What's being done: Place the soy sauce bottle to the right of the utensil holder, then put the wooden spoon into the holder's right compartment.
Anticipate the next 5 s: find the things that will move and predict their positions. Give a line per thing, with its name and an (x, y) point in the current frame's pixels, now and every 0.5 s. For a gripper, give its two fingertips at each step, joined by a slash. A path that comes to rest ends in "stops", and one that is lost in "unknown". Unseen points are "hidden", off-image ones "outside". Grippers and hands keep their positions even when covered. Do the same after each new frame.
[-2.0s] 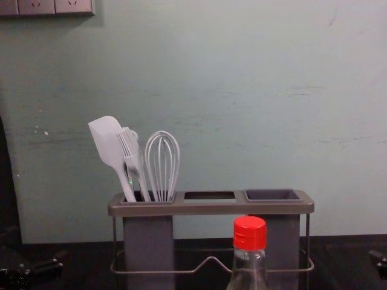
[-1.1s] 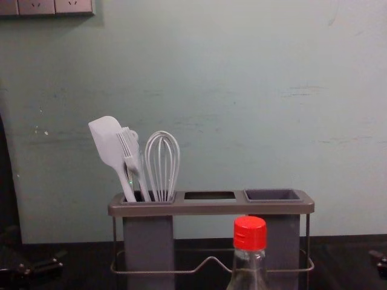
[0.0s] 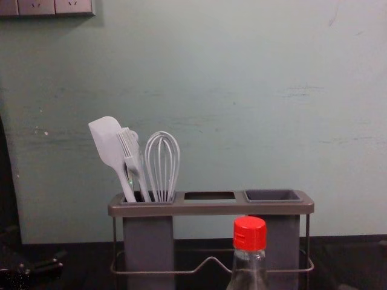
soy sauce bottle with red cap: (249, 261) (249, 261) (249, 261) (249, 261) (249, 261) (250, 260) (255, 253) (284, 242) (327, 235) (367, 235) (370, 236)
robot's right gripper: outside/(384, 250) (281, 280)/(318, 238) (230, 251)/(269, 220) (209, 247)/(249, 218) (208, 243)/(245, 217) (219, 235)/(239, 222) (227, 218)/(244, 208) (244, 189)/(261, 180) (306, 179)/(322, 171) (356, 183)/(372, 175) (353, 183)/(370, 177)

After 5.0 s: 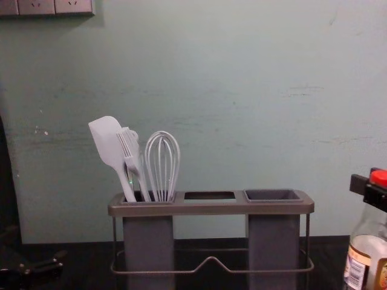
soy sauce bottle with red cap: (371, 236) (352, 238) (340, 239) (333, 239) (326, 239) stops
robot's right gripper: (355, 183)/(371, 177) (332, 187)/(348, 182) (325, 191)/(340, 187) (320, 189)/(336, 184) (313, 186)/(340, 179) (320, 151)/(362, 141) (317, 203)/(358, 183) (305, 277)/(345, 248) (304, 280)/(343, 251) (304, 279)/(344, 250) outside/(347, 287)

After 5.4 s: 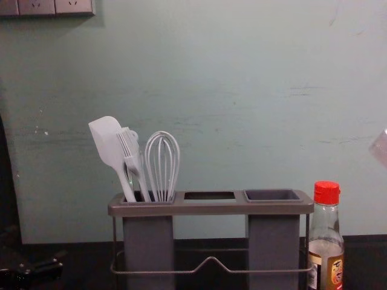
wooden spoon: hidden hidden hidden hidden hidden hidden hidden hidden hidden (312, 251) (337, 188)
robot's right gripper: outside outside outside outside outside outside outside outside outside (270, 274)/(305, 246) (284, 134)/(327, 115)

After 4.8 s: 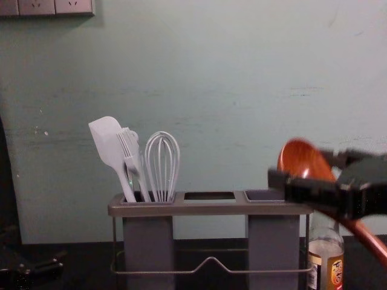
wooden spoon: (334, 202) (341, 166) (343, 159) (327, 155) (302, 149) (266, 118) (249, 104) (242, 113) (251, 144) (263, 167) (261, 184)
robot's right gripper: (273, 182)/(313, 160) (288, 122)/(331, 105) (288, 123)/(331, 105) (287, 122)/(330, 105) (238, 93)/(279, 79) (210, 65)/(248, 54) (200, 52)/(236, 43) (193, 66)/(230, 54) (204, 100)/(240, 87) (218, 122)/(255, 110) (229, 129)/(267, 118)

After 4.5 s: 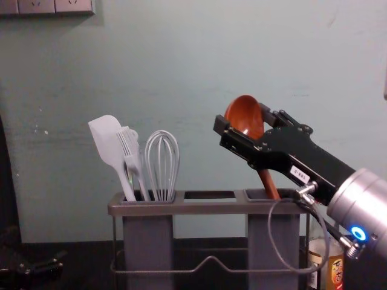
wooden spoon: (263, 167) (261, 184) (259, 201) stops
robot's right gripper: (218, 122)/(255, 110) (229, 129)/(267, 118) (231, 129)/(276, 117) (231, 127)/(276, 115) (268, 66)/(317, 58) (359, 40)/outside (376, 144)/outside (372, 213)/outside (367, 231)/outside stops

